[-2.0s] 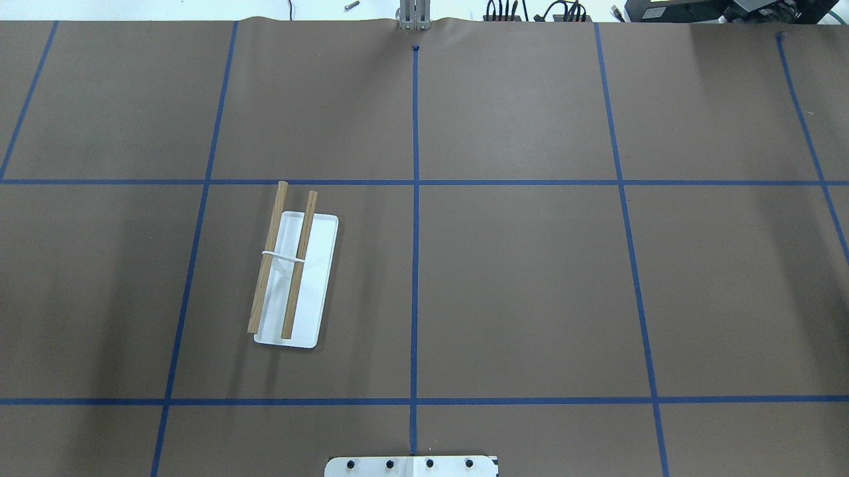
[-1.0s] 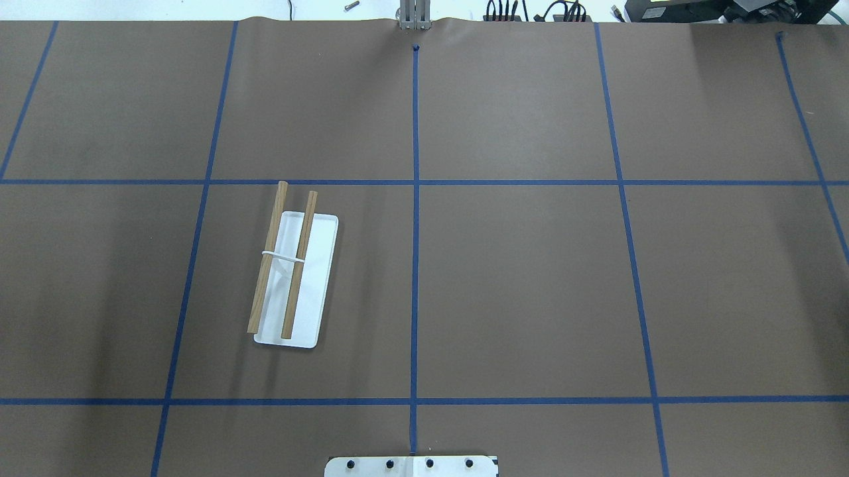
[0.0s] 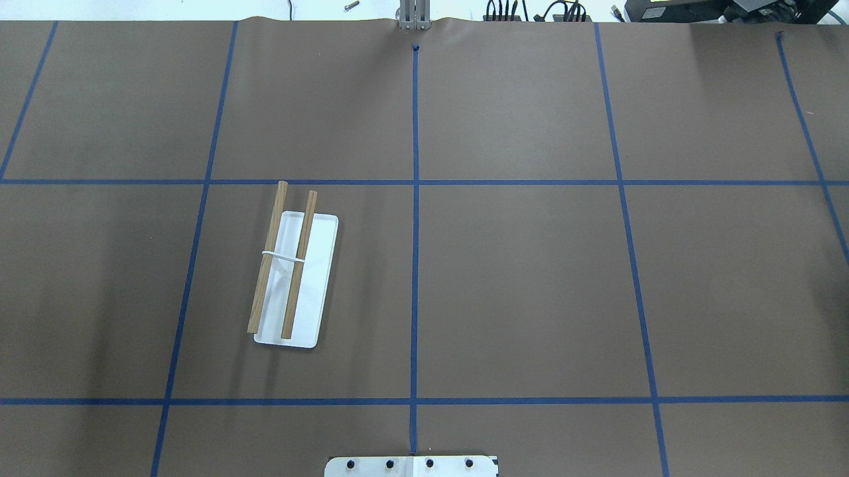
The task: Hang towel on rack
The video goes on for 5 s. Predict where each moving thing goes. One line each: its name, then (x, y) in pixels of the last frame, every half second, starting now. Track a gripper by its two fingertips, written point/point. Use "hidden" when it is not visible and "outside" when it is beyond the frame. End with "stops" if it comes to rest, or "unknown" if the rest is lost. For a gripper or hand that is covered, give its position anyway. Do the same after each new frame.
grey and blue towel: hidden hidden hidden hidden hidden (832, 238) (662, 206) (527, 207) (446, 198) (406, 191) (401, 183)
robot's left gripper: outside outside outside outside outside outside (63, 129)/(96, 119) (158, 108)/(191, 92) (272, 135)/(310, 122) (317, 153)/(350, 147) (342, 159)/(370, 162)
robot's right gripper: outside outside outside outside outside (848, 165)/(848, 164) (688, 143)/(689, 143) (543, 134)/(544, 135) (463, 125)/(463, 126) (421, 112)/(422, 113) (403, 108)/(403, 109)

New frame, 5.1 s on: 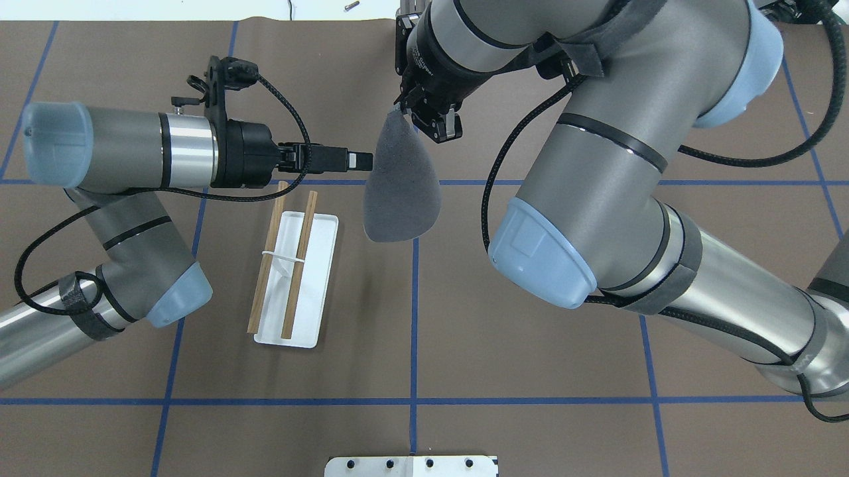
grey and blue towel: (401, 182) (396, 187) (383, 195) (378, 197) (372, 199) (365, 200) (360, 200) (356, 199) (352, 193) (345, 190) (337, 188)
robot's left gripper: (343, 161)/(370, 165) (338, 166)/(360, 180) (331, 163)/(351, 181) (325, 160)/(345, 183) (325, 178)/(341, 204) (328, 191)/(343, 219) (336, 198)/(350, 224) (343, 209)/(348, 218) (342, 212)/(346, 218) (337, 217)/(338, 218) (301, 194)/(301, 194)
robot's right gripper: (401, 108)/(402, 109) (396, 112)/(397, 113) (388, 119)/(388, 120) (368, 121)/(369, 122) (359, 121)/(359, 122) (354, 121)/(354, 122) (343, 125)/(343, 126) (337, 124)/(337, 125) (326, 120)/(327, 121) (329, 118)/(330, 120) (334, 99)/(355, 147)

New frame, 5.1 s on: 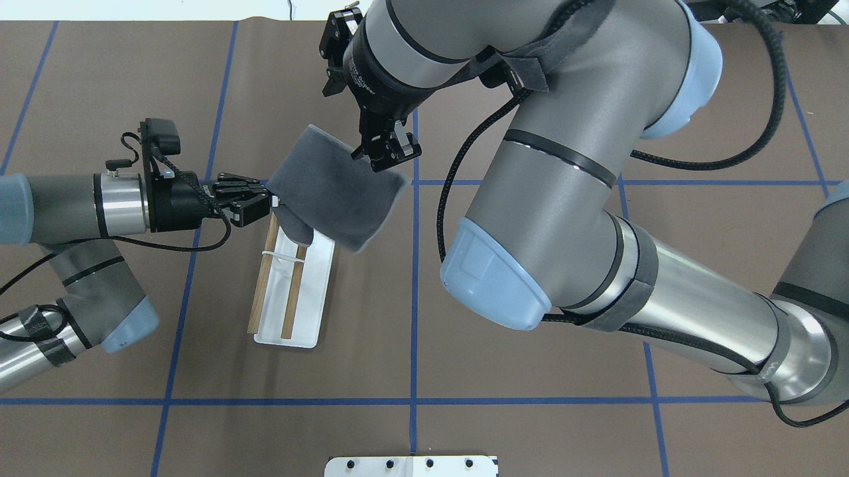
grey and blue towel: (336, 188) (319, 214) (330, 223) (311, 202) (303, 191) (320, 221) (304, 243) (288, 252) (277, 254) (276, 256) (276, 248)
robot's left gripper: (297, 194)/(297, 195) (302, 198)/(302, 198) (307, 190)/(308, 189) (283, 161)/(283, 160) (276, 156)/(276, 155) (299, 190)/(299, 189) (280, 220)/(280, 219) (263, 227)/(263, 226) (249, 227)/(249, 227) (243, 228)/(244, 227) (238, 230)/(242, 219)
robot's right gripper: (335, 95)/(360, 151) (361, 83)/(393, 152) (395, 89)/(426, 154) (466, 101)/(503, 158) (482, 109)/(518, 163) (487, 112)/(523, 165) (487, 111)/(524, 164) (491, 115)/(529, 166) (519, 122)/(562, 167) (523, 122)/(567, 166) (525, 119)/(568, 163)

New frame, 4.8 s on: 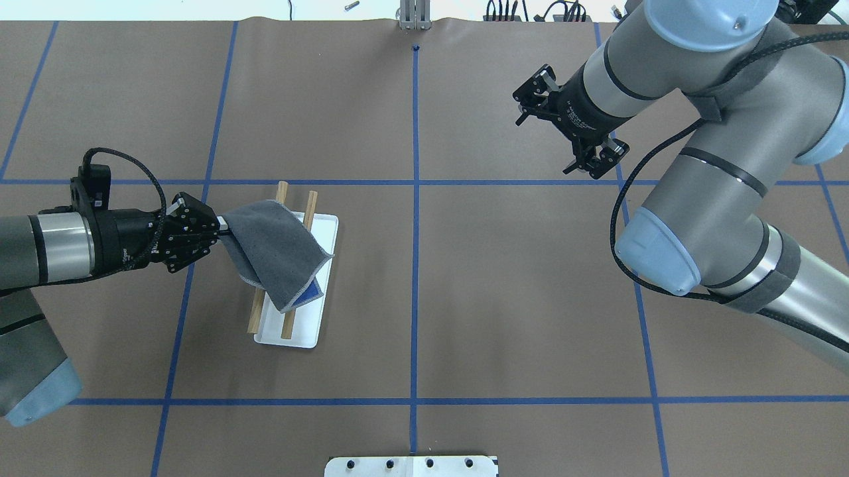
robot's left gripper: (240, 227)/(242, 223) (224, 243)/(234, 212) (197, 251)/(209, 211) (150, 215)/(168, 186) (55, 173)/(95, 171) outside outside outside outside outside outside
robot's right gripper: (525, 120)/(568, 164) (526, 116)/(569, 160) (529, 111)/(572, 156) (546, 107)/(590, 151) (624, 115)/(677, 144) (726, 128)/(787, 137) (830, 143)/outside outside outside outside outside

